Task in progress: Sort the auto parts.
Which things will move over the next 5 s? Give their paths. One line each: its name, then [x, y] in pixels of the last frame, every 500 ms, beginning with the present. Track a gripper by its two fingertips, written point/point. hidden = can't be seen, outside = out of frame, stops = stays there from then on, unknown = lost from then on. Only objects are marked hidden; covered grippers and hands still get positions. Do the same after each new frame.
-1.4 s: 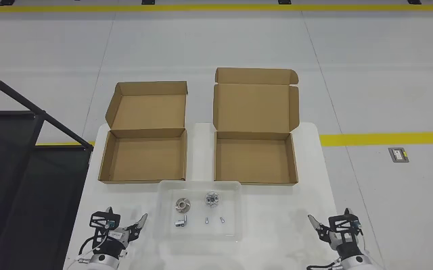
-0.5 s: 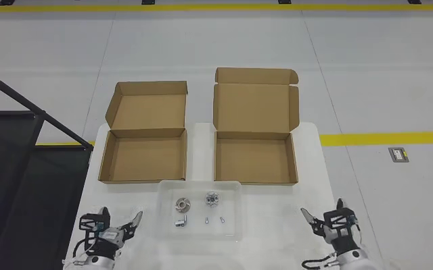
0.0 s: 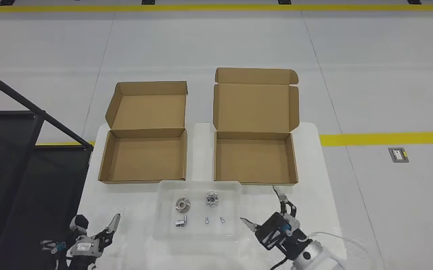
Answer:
silver cylindrical hub: [212, 199] [212, 199] [212, 199] [212, 199] [212, 199] [212, 199] [212, 199] hidden hidden [227, 143] [231, 145]
robot's left gripper: [77, 217]/[121, 216] [76, 219]/[120, 219] [78, 219]/[121, 219] [69, 222]/[114, 220] stops
robot's right gripper: [239, 222]/[276, 185] [220, 227]/[253, 190] [199, 234]/[227, 190] [194, 232]/[219, 197] [196, 221]/[223, 192] [198, 214]/[225, 189] [203, 202]/[214, 192] [193, 192]/[203, 175] [225, 150]/[238, 139] [225, 148]/[238, 138] [224, 143]/[236, 137]

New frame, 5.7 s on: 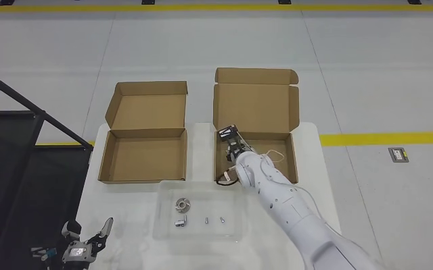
robot's right gripper: [228, 151]/[241, 146] [221, 151]/[248, 140] [212, 147]/[243, 132] [206, 182]/[230, 150] [201, 188]/[224, 153] [204, 220]/[222, 184] [206, 221]/[227, 187] [208, 226]/[234, 196] [206, 225]/[228, 200] [202, 228]/[232, 202] [212, 224]/[232, 212]

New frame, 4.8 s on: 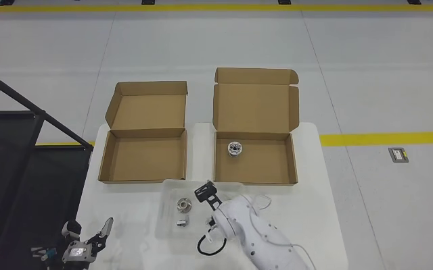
robot's right gripper: [207, 226]/[233, 208] [215, 225]/[230, 216] [217, 225]/[228, 219] [222, 220]/[222, 219] [221, 191]/[221, 191] [221, 174]/[221, 174] [207, 213]/[208, 212] [198, 220]/[205, 212] [200, 223]/[209, 216] [202, 221]/[213, 215] [202, 220]/[209, 216]

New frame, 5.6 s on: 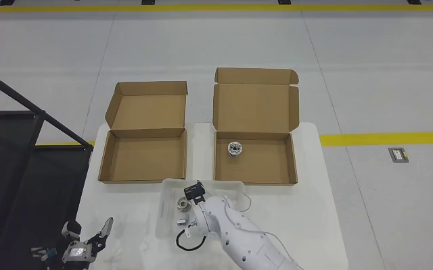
robot's right gripper: [201, 221]/[211, 217] [200, 223]/[211, 218] [200, 225]/[213, 218] [205, 219]/[205, 219] [206, 200]/[206, 200] [238, 156]/[238, 156] [252, 155]/[253, 155] [254, 160]/[255, 160] [249, 161]/[259, 159] [238, 164]/[252, 160] [216, 197]/[228, 186]

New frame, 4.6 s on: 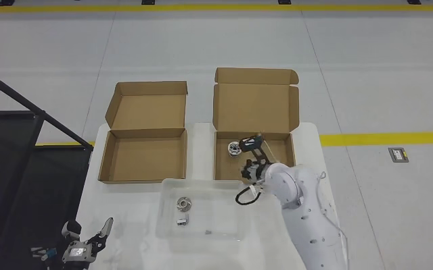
robot's right gripper: [237, 169]/[248, 166] [208, 207]/[218, 194] [194, 223]/[201, 205] [199, 231]/[203, 215] [204, 238]/[207, 221] [207, 238]/[209, 224] [207, 240]/[208, 225] [207, 237]/[209, 224] [208, 235]/[209, 226] [207, 223]/[207, 223] [200, 189]/[200, 188]

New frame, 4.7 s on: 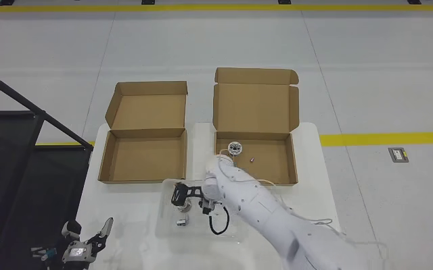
robot's right gripper: [205, 210]/[205, 209] [199, 185]/[199, 184] [229, 165]/[229, 164] [235, 161]/[235, 161] [262, 139]/[262, 139] [269, 130]/[269, 130] [267, 153]/[267, 153] [263, 159]/[263, 159] [262, 162]/[263, 162] [260, 160]/[266, 160] [258, 158]/[267, 158]

